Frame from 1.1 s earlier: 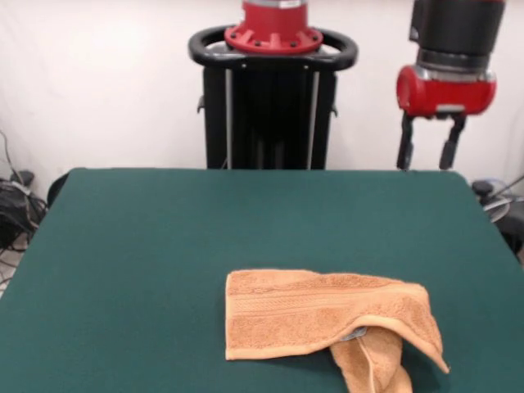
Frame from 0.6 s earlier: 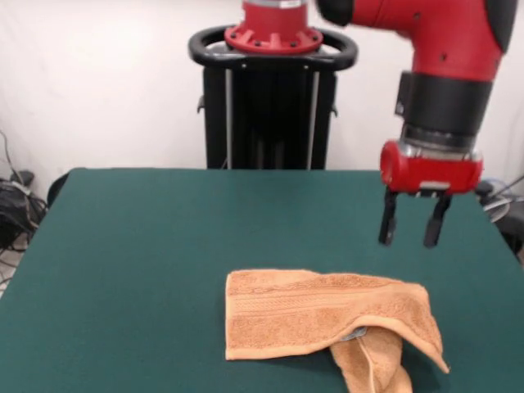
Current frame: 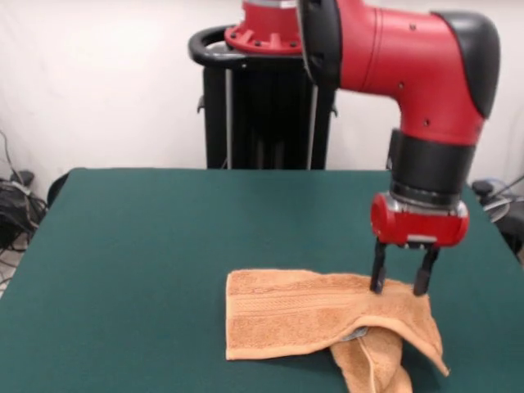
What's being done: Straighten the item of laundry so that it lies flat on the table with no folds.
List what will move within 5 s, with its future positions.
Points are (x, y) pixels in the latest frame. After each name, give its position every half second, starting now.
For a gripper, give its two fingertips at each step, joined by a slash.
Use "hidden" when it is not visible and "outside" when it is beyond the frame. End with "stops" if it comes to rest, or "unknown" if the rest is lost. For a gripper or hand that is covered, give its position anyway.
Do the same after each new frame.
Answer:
orange towel: (341, 322) (348, 324) (351, 325) (348, 322) (344, 311) (334, 300) (339, 293) (352, 264) (339, 233) (304, 223) (285, 224)
gripper: (414, 292)/(384, 290) (442, 324)/(413, 323) (440, 329)/(411, 326) (422, 320)/(422, 320) (392, 265)/(392, 265) (331, 216)/(331, 216) (356, 227)/(356, 227) (348, 170)/(348, 170) (312, 134)/(312, 134) (282, 137)/(282, 137) (269, 144)/(269, 144)

